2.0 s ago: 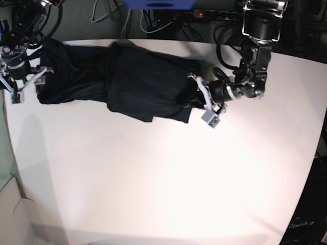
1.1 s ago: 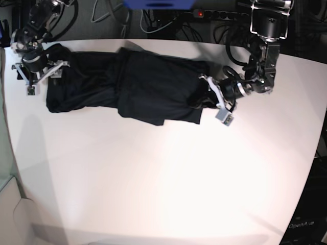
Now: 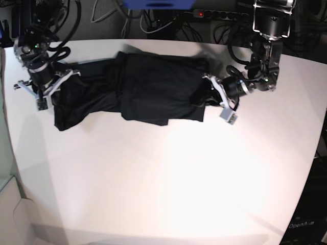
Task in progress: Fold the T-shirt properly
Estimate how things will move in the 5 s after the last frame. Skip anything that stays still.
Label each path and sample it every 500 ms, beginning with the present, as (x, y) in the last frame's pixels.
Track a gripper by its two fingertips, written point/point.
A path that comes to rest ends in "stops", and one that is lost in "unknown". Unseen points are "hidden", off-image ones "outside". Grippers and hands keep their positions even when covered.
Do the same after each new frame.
black T-shirt: (137, 88) (155, 89) (162, 89) (166, 90) (172, 90) (184, 90) (187, 90) stops
robot's left gripper: (198, 96)/(197, 96) (214, 97)/(213, 97) (210, 102)/(209, 101) (252, 100)/(251, 100) (258, 90)/(256, 90) (258, 90)/(257, 89) (258, 88)/(257, 88) (257, 87)/(256, 86) stops
robot's right gripper: (57, 104)/(56, 105) (95, 98)/(93, 99) (100, 97)/(99, 97) (102, 101)/(100, 101) (146, 115)/(145, 116) (219, 91)/(218, 92) (227, 95)/(227, 96) (227, 103)/(226, 105) (235, 95)/(234, 97) (237, 94)/(232, 107) (213, 121)/(205, 136)

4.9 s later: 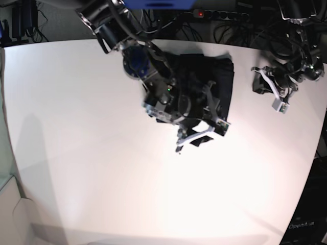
black T-shirt: (189, 88) (189, 88) (189, 88) (189, 88) (189, 88) (189, 88) (189, 88) (190, 89) (192, 90) (195, 90) (195, 88)
robot's left gripper: (255, 86)/(254, 86) (254, 87)/(253, 87) (247, 89)/(246, 88) (296, 89)/(295, 88) (296, 89)/(295, 89) (296, 90)/(295, 90) (296, 90)/(295, 90) (296, 89)/(295, 88) (295, 86)/(293, 85) (294, 85)/(293, 85) (284, 83)/(283, 82)
robot's right gripper: (222, 117)/(215, 133) (170, 122)/(161, 135) (196, 109)/(187, 119) (207, 88)/(199, 99) (213, 78)/(201, 94) (222, 74)/(209, 90) (220, 68)/(210, 79) (216, 86)/(215, 86) (247, 91)/(247, 92) (248, 87)/(248, 87) (220, 135)/(220, 136)

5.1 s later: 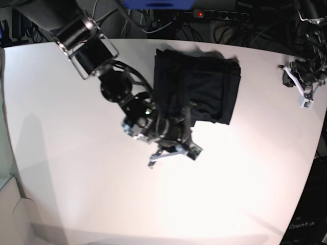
black T-shirt: (196, 87) (196, 87) (195, 88) (195, 90) (198, 92) (198, 92) (193, 95) (187, 99) (183, 101) stops
robot's left gripper: (284, 82)/(283, 82) (248, 85)/(247, 84) (236, 87)/(235, 86) (216, 110)/(215, 109) (266, 118)/(265, 117) (249, 91)/(248, 90) (206, 125)/(204, 124) (210, 132)/(209, 131) (247, 114)/(246, 114) (296, 90)/(294, 89) (305, 49)/(303, 48)
robot's right gripper: (197, 142)/(196, 143) (153, 132)/(153, 133) (160, 109)/(160, 109) (165, 91)/(165, 92) (166, 85)/(165, 85) (165, 85)/(165, 86) (168, 75)/(168, 75) (151, 81)/(150, 82) (125, 92)/(124, 92) (98, 74)/(97, 75) (95, 45)/(94, 45)

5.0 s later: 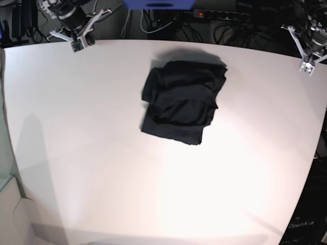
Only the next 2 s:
robot's left gripper: (305, 49)/(303, 48) (293, 30)/(291, 29) (236, 3)/(234, 3) (206, 11)/(205, 11) (210, 7)/(209, 7)
robot's right gripper: (95, 45)/(94, 45) (96, 33)/(95, 33) (80, 4)/(80, 4) (79, 14)/(79, 14) (94, 4)/(93, 4)

